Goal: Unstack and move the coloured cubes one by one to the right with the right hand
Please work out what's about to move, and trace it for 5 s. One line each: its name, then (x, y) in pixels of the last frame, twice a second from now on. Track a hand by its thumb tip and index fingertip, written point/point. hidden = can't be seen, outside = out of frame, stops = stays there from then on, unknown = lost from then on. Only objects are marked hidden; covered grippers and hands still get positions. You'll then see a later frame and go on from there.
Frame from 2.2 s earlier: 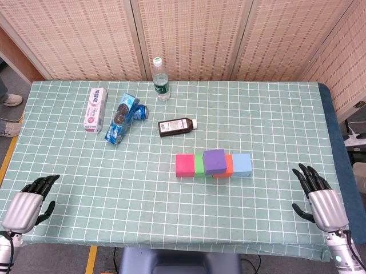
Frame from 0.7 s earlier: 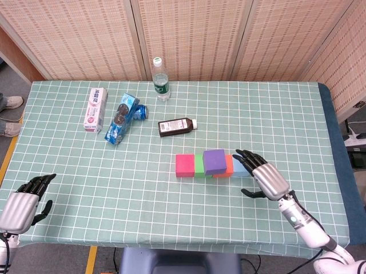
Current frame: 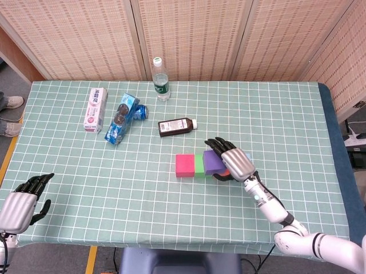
purple cube: (214, 163) (233, 156) (285, 159) (307, 174) (304, 181) stops
light blue cube: (242, 165) (242, 165) (242, 165) (242, 165) (242, 165) (242, 167) (257, 155) (273, 143) (275, 139) stops
right robot hand: (214, 175)/(205, 142) (230, 167)/(227, 146) (280, 169)/(283, 151) (291, 176)/(294, 147) (263, 179)/(261, 145) (244, 179)/(238, 152) (253, 166)/(250, 143) (270, 153)/(273, 124) (254, 169)/(251, 138) (233, 182)/(225, 154) (226, 179)/(220, 155)

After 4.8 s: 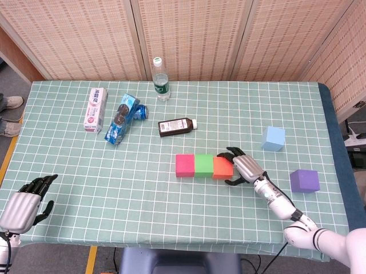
orange cube: (222, 168) (226, 165) (249, 189) (256, 196) (252, 195) stops
green cube: (204, 166) (204, 166) (204, 166) (204, 166) (204, 166) (204, 166) (204, 166) (202, 164) (227, 152) (233, 156) (236, 157)
right robot hand: (225, 181)/(217, 156) (228, 176)/(223, 153) (253, 200)/(244, 176) (261, 207)/(249, 184) (241, 199)/(230, 164) (221, 186)/(211, 154) (208, 179)/(198, 149) (204, 176)/(198, 152) (227, 164)/(224, 139) (238, 172)/(232, 141) (272, 183)/(269, 149)

